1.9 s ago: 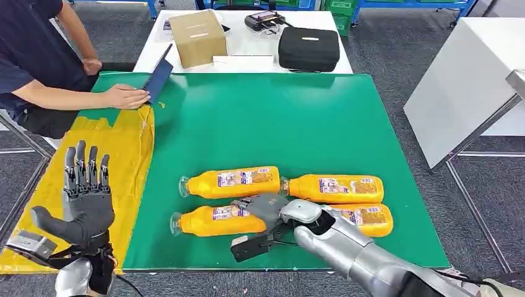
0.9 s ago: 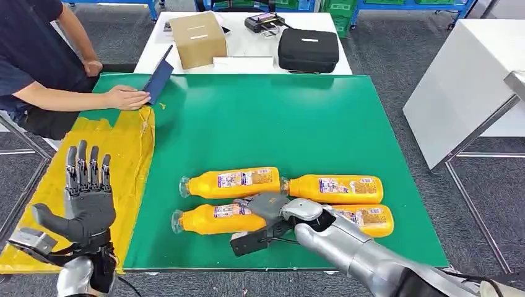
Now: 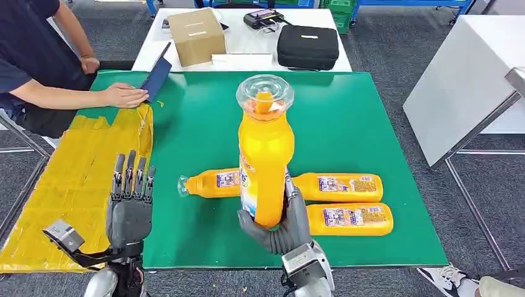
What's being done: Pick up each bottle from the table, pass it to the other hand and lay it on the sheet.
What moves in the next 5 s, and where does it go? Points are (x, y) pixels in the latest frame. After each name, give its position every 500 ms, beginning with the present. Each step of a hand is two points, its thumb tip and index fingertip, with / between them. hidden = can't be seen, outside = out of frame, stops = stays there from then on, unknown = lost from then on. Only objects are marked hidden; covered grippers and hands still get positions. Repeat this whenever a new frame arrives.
orange juice bottle: (266, 156) (201, 176) (181, 195) (165, 210) (163, 211) (154, 209) (113, 199) (131, 203) (146, 205) (151, 196) (157, 195)
orange juice bottle: (231, 182) (231, 182) (231, 182) (231, 182) (231, 182) (231, 182) (231, 182) (231, 182) (231, 181) (231, 177) (241, 175)
left robot hand: (112, 205)/(121, 155) (162, 226)/(147, 162) (178, 231)/(162, 170) (191, 234)/(174, 180) (190, 234)/(173, 192) (181, 229)/(162, 189) (138, 203)/(112, 172) (140, 215)/(133, 181) (143, 224)/(150, 187) (155, 222)/(152, 177) (154, 194)/(171, 154)
right robot hand: (241, 213)/(285, 171) (212, 231)/(223, 173) (205, 239)/(203, 185) (199, 246)/(187, 194) (198, 247)/(185, 196) (208, 239)/(199, 188) (264, 198)/(274, 148) (261, 185)/(267, 138) (255, 177)/(257, 132) (240, 189)/(235, 143) (254, 203)/(245, 163)
human hand on the left: (133, 86)/(148, 92) (135, 86)/(149, 92) (134, 86)/(149, 92) (134, 86)/(148, 92) (134, 86)/(148, 92) (134, 86)/(148, 92) (134, 86)/(148, 92) (134, 86)/(148, 92) (134, 86)/(148, 92) (133, 84)/(146, 94) (121, 77)/(127, 81)

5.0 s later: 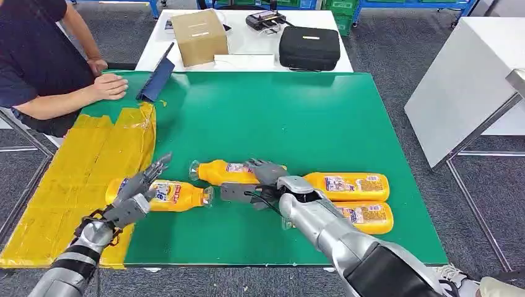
orange juice bottle: (157, 195) (139, 196) (79, 167) (50, 106) (104, 75) (109, 78) (114, 81) stops
orange juice bottle: (241, 175) (247, 176) (250, 149) (223, 128) (176, 159) (155, 181) (134, 203) (125, 208) (105, 221) (94, 229) (96, 226)
orange juice bottle: (339, 187) (347, 188) stops
left robot hand: (154, 194)/(171, 154) (126, 169)/(161, 128) (101, 169)/(143, 135) (95, 187)/(130, 146) (115, 198)/(131, 152) (129, 207)/(130, 165) (144, 217)/(129, 178) (138, 224)/(131, 185) (124, 239)/(125, 199) (116, 247)/(117, 203) (103, 235)/(101, 186)
right robot hand: (254, 203)/(245, 163) (266, 199)/(268, 165) (263, 182)/(274, 147) (238, 170)/(253, 132) (209, 191)/(212, 153) (194, 210)/(191, 170) (179, 228)/(171, 187) (228, 224)/(227, 175) (303, 239)/(299, 185) (347, 259)/(340, 202) (353, 259)/(350, 200)
human hand on the left: (121, 77)/(127, 81) (109, 133)/(108, 148) (73, 141)/(66, 161) (62, 101)/(61, 116) (113, 92)/(125, 103) (108, 87)/(118, 96) (103, 83)/(111, 90) (103, 83)/(111, 91) (103, 85)/(111, 92) (104, 85)/(111, 93) (99, 87)/(105, 93)

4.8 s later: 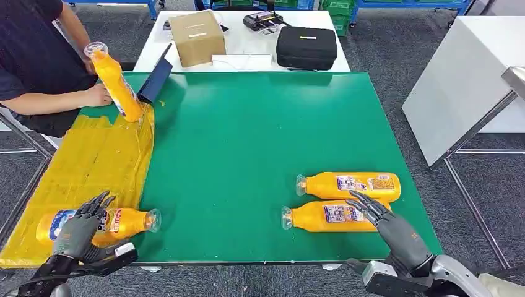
orange juice bottle: (116, 84) (115, 82) (115, 82) (115, 82) (107, 89) (107, 92) (105, 91) (108, 85) stops
orange juice bottle: (96, 226) (95, 226) (95, 226) (56, 193) (4, 140) (75, 90) (81, 93) (84, 86) stops
orange juice bottle: (340, 217) (340, 217) (340, 217) (340, 217) (331, 211) (330, 211) (302, 204) (239, 152) (185, 149) (147, 183) (135, 195)
orange juice bottle: (350, 186) (351, 186) (352, 186) (351, 186) (342, 180) (340, 180) (340, 180) (346, 182) stops
left robot hand: (115, 244)/(113, 197) (85, 220)/(84, 169) (22, 210)/(40, 159) (15, 201)/(36, 150) (25, 190)/(50, 137) (23, 184)/(47, 133) (8, 193)/(47, 138) (102, 207)/(109, 144) (151, 215)/(136, 153) (160, 220)/(139, 154) (161, 217)/(131, 160)
right robot hand: (349, 262)/(347, 202) (359, 254)/(355, 198) (361, 238)/(361, 192) (357, 235)/(360, 198) (339, 228)/(345, 194) (336, 227)/(344, 194) (323, 226)/(317, 194) (258, 190)/(263, 150) (216, 192)/(219, 147) (187, 221)/(183, 175) (189, 234)/(182, 186)
human hand on the left: (105, 85)/(112, 93) (90, 89)/(95, 93) (87, 183)/(69, 192) (45, 172)/(32, 195) (4, 120)/(10, 144) (83, 107)/(98, 121) (77, 98)/(87, 105) (77, 89)/(86, 95) stops
human hand on the right: (88, 67)/(98, 73) (86, 66)/(96, 71) (88, 67)/(97, 73) (88, 67)/(98, 73) (84, 75)/(93, 80) (84, 77)/(94, 82) (83, 73)/(94, 79) (88, 67)/(98, 72) stops

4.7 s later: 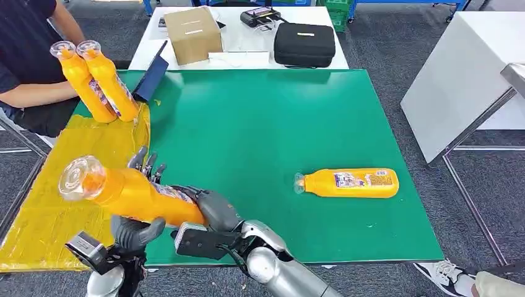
orange juice bottle: (135, 197) (135, 193) (135, 189) (89, 208) (72, 226) (74, 230) (84, 234) (84, 232) (74, 212) (57, 175) (49, 168)
left robot hand: (161, 222)/(141, 151) (161, 214)/(125, 167) (161, 207)/(108, 182) (108, 222)/(87, 191) (93, 239)/(92, 200) (94, 245)/(98, 197) (111, 245)/(117, 200) (113, 238)/(113, 195) (108, 218)/(100, 176) (106, 188)/(85, 146) (120, 184)/(91, 142)
right robot hand: (176, 234)/(169, 187) (198, 234)/(191, 186) (221, 235)/(212, 185) (308, 231)/(311, 177) (343, 221)/(348, 166) (344, 215)/(350, 160) (340, 217)/(344, 163) (336, 224)/(338, 170) (331, 228)/(331, 175) (326, 228)/(323, 176) (329, 232)/(326, 180)
human hand on the left: (77, 85)/(86, 91) (77, 85)/(86, 91) (77, 85)/(86, 91) (77, 85)/(86, 91) (77, 85)/(86, 91) (78, 85)/(87, 91) (79, 85)/(88, 91) (60, 92)/(69, 100) (45, 120)/(48, 135) (39, 164)/(35, 187) (32, 154)/(31, 178)

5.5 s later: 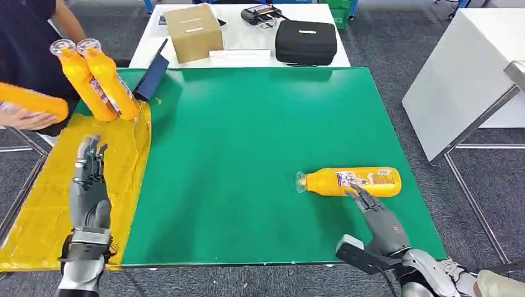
orange juice bottle: (18, 102) (59, 83) (62, 84) stops
orange juice bottle: (350, 182) (351, 182) (351, 182) (351, 182) (354, 188) (358, 194) (354, 194) (326, 165) (298, 135) (223, 151) (175, 167)
left robot hand: (105, 205)/(95, 138) (122, 199)/(90, 136) (135, 198)/(89, 137) (138, 193)/(93, 131) (145, 184)/(104, 124) (151, 175)/(114, 116) (156, 171)/(123, 113) (152, 183)/(123, 126) (148, 195)/(124, 140) (165, 212)/(144, 155) (177, 222)/(161, 158)
right robot hand: (341, 242)/(346, 192) (374, 234)/(386, 188) (395, 227)/(411, 180) (392, 199)/(408, 166) (392, 208)/(397, 172) (392, 216)/(387, 178) (384, 219)/(375, 179) (345, 200)/(352, 161) (306, 181)/(330, 143) (249, 195)/(262, 149) (213, 209)/(217, 159)
human hand on the left: (25, 110)/(56, 117) (66, 101)/(83, 107) (44, 85)/(56, 92) (56, 84)/(67, 90) (58, 83)/(70, 90) stops
human hand on the right: (92, 62)/(103, 68) (95, 62)/(107, 68) (98, 63)/(111, 69) (108, 65)/(122, 68) stops

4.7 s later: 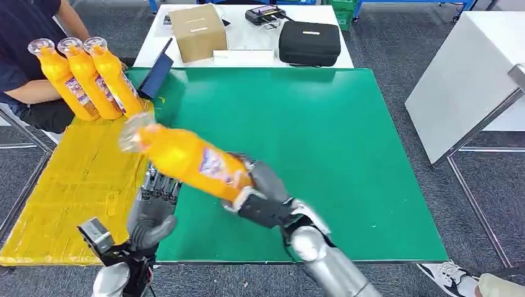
orange juice bottle: (189, 162) (166, 171) (149, 183) (140, 205) (137, 211) (136, 213) (135, 201) (137, 197) (105, 203) (81, 206) (94, 197)
left robot hand: (173, 220)/(153, 161) (179, 224)/(166, 157) (185, 227)/(170, 156) (177, 231)/(158, 180) (173, 232)/(153, 188) (172, 232)/(151, 190) (168, 222)/(152, 180) (174, 213)/(153, 175) (130, 218)/(117, 182) (96, 222)/(89, 186) (103, 218)/(95, 178)
right robot hand: (225, 203)/(231, 154) (206, 213)/(208, 161) (194, 222)/(190, 170) (190, 232)/(179, 186) (188, 237)/(178, 191) (187, 238)/(176, 193) (199, 250)/(189, 197) (211, 258)/(201, 209) (271, 228)/(257, 178) (319, 204)/(303, 153) (321, 202)/(306, 152)

